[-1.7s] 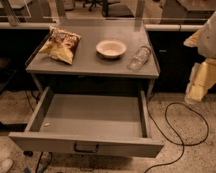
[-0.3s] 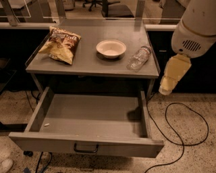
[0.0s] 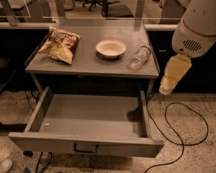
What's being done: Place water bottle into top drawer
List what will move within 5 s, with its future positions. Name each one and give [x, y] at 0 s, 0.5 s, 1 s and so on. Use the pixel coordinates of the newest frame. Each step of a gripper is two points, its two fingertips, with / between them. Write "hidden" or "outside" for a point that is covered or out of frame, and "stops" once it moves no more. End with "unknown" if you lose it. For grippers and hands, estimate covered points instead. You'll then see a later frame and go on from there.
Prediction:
clear plastic water bottle: [139, 58] [139, 58] [139, 58] [139, 58] [139, 58] [139, 58] [139, 58] [139, 58] [139, 58] [147, 56] [150, 55]
robot gripper with yellow fingers: [164, 93]/[179, 47] [151, 84]/[170, 46] [142, 77]/[169, 47] [136, 72]/[167, 48] [132, 61]/[168, 45] [128, 51]/[168, 41] [123, 49]/[162, 36] [122, 51]/[161, 38] [123, 56]/[162, 43] [130, 60]/[168, 48] [135, 61]/[167, 50]

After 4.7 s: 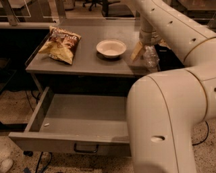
clear plastic water bottle: [150, 55] [150, 55] [150, 55] [150, 54] [151, 52] [152, 49] [158, 43] [158, 43] [160, 46] [163, 52] [164, 57]
robot gripper with yellow fingers: [133, 61]/[170, 49] [136, 60]/[165, 51] [140, 60]/[161, 53] [143, 59]/[159, 54] [144, 58]/[159, 52] [146, 56]/[161, 50] [153, 52]/[166, 45] [153, 52]/[166, 45] [155, 55]/[167, 48] [158, 63]/[170, 55] [158, 67]/[171, 59]

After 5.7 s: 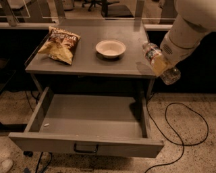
clear plastic water bottle: [161, 64] [155, 74] [154, 80] [147, 89] [141, 101] [131, 105] [122, 108] [114, 111] [108, 113] [103, 115] [99, 116]
robot gripper with yellow fingers: [156, 75]/[168, 66] [151, 86]/[163, 76] [149, 92]/[162, 80] [143, 102]/[156, 90] [137, 115]/[149, 101] [128, 117]/[140, 104] [119, 120]/[131, 107] [112, 122]/[123, 109] [106, 123]/[117, 111] [101, 125]/[112, 113] [97, 124]/[107, 113]

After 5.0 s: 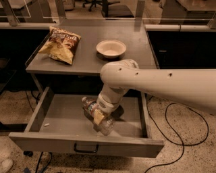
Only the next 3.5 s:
clear plastic water bottle: [99, 116] [98, 116] [98, 117] [97, 119] [97, 119] [97, 119] [98, 119] [96, 120]
robot gripper with yellow fingers: [97, 124]/[107, 113] [96, 125]/[107, 113] [96, 126]/[107, 115] [95, 129]/[106, 117] [95, 130]/[106, 118] [95, 130]/[107, 118] [95, 131]/[108, 118] [90, 132]/[114, 113]

